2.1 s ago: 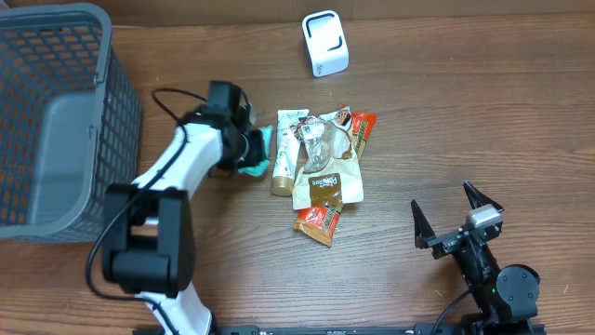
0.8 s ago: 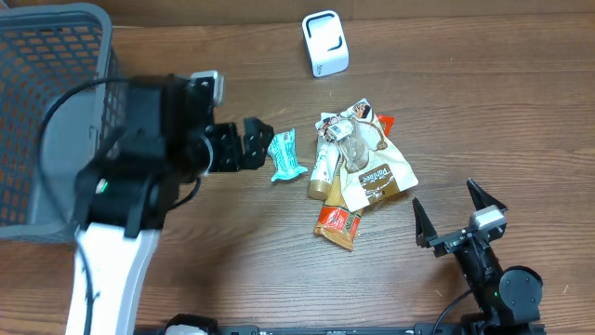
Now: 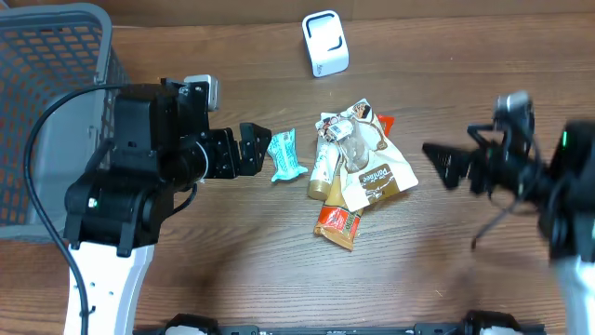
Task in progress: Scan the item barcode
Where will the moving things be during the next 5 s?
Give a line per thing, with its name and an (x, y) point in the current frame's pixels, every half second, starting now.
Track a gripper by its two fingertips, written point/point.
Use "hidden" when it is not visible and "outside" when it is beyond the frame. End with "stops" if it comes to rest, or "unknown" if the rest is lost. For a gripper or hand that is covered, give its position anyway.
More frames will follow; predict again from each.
cream and brown pouch with clear window: (365, 154) (365, 154) (365, 154) (349, 153) (358, 133) (367, 106) (371, 103) (378, 85) (364, 28) (370, 29) (358, 44)
robot's left gripper: (214, 136)/(265, 134) (222, 135)/(271, 131) (230, 139)/(277, 133) (236, 145)/(280, 138) (237, 148)/(281, 141) (237, 148)/(281, 141) (237, 148)/(281, 141) (202, 155)/(245, 143) (159, 154)/(199, 133) stops
robot's right gripper: (425, 146)/(465, 126) (410, 128)/(437, 127) (372, 159)/(389, 159) (346, 158)/(346, 158) (361, 145)/(361, 145) (373, 120)/(373, 120) (378, 121)/(378, 121) (385, 108)/(385, 108) (371, 42)/(371, 42) (368, 38)/(369, 38) (365, 47)/(365, 47)

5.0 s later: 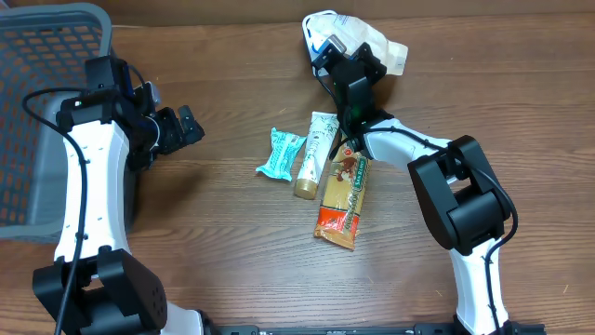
cream and brown pouch with clear window: (358, 44) (342, 48) (333, 61) (485, 91) (473, 107) (460, 122) (443, 126) (435, 124) (442, 122) (476, 131) (489, 141)
robot's right gripper: (365, 47)/(365, 47) (349, 52)/(349, 52) (354, 83)/(354, 83) (482, 96)/(482, 96) (492, 150)/(506, 181) (481, 113)/(504, 146) (439, 111)/(469, 134) (408, 85)/(442, 90) (407, 122)/(444, 127) (456, 127)/(492, 146) (450, 109)/(483, 135)

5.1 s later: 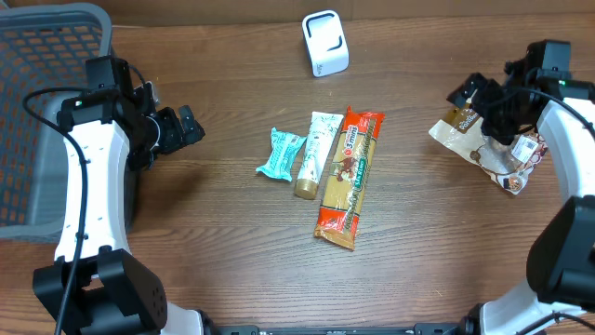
spaghetti pack with orange ends: (350, 178) (350, 178) (346, 177) (342, 176) (386, 184) (367, 193) (352, 198) (351, 198) (350, 198) (345, 196) (357, 190)
robot's right gripper: (447, 97)/(479, 123) (362, 154)/(395, 168) (333, 167)/(355, 179) (343, 177)/(344, 178) (398, 168)/(400, 168) (374, 188)/(379, 186) (310, 214)/(337, 201) (348, 163)/(385, 158) (357, 197)/(380, 200) (351, 206)/(354, 206) (371, 184)/(374, 184)

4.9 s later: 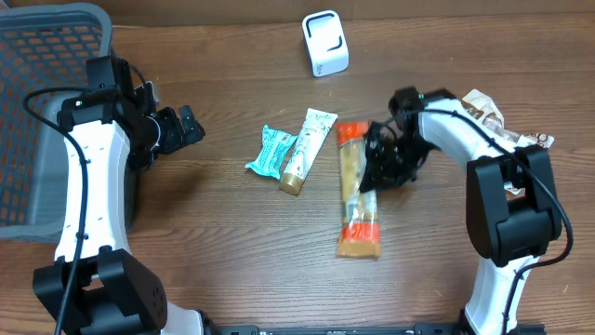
white tube with gold cap: (307, 150) (307, 150) (307, 150) (307, 150) (299, 149) stops
spaghetti pack with orange ends: (357, 189) (356, 195) (355, 200) (354, 204) (326, 203) (343, 206) (381, 204) stops
robot's right gripper: (365, 191)/(367, 191) (358, 202)/(368, 198) (330, 205)/(363, 192) (353, 186)/(381, 187) (321, 195)/(333, 197) (332, 195)/(334, 195) (393, 186)/(396, 186) (363, 198)/(388, 192) (370, 165)/(399, 162) (364, 187)/(407, 182) (364, 204)/(401, 200)

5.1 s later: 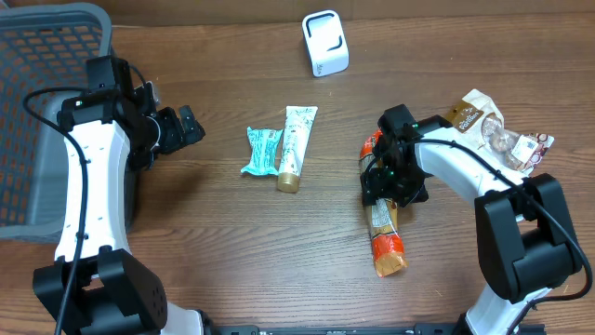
spaghetti pack with orange ends: (382, 205) (376, 174) (370, 143) (364, 113) (344, 76) (324, 39) (310, 19) (307, 24) (310, 27) (417, 84) (441, 131)
robot's right gripper: (366, 205)/(399, 202) (379, 205)/(383, 205) (353, 136)/(357, 137) (353, 112)/(356, 113) (326, 30)/(331, 26) (314, 7)/(317, 1) (310, 15)/(313, 10) (310, 21)/(312, 15) (319, 43)/(322, 37) (432, 88)/(439, 85) (439, 142)/(445, 139)

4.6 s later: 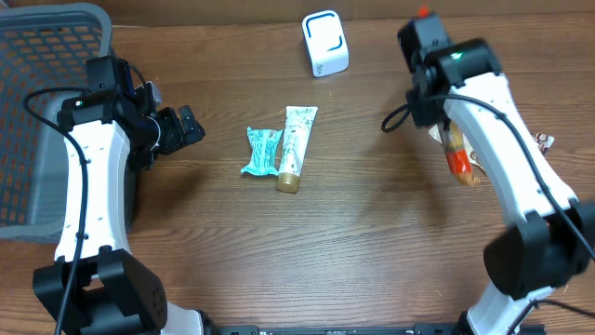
white tube with gold cap: (295, 148) (295, 148) (295, 148) (295, 148) (294, 148) (291, 148) (288, 149) (296, 156) (310, 169) (322, 184) (322, 184)
cream and brown pouch with clear window: (491, 142) (491, 142) (506, 141) stops
spaghetti pack with orange ends: (443, 98) (440, 140) (467, 149) (456, 152) (450, 154) stops
robot's right gripper: (440, 107)/(447, 104) (439, 147)/(444, 144) (461, 152)/(493, 138) (414, 108)/(462, 104) (323, 106)/(352, 109) (288, 140)/(316, 144) (281, 132)/(305, 138) (290, 142)/(292, 143) (345, 158)/(346, 158) (312, 177)/(333, 167) (275, 194)/(299, 181)

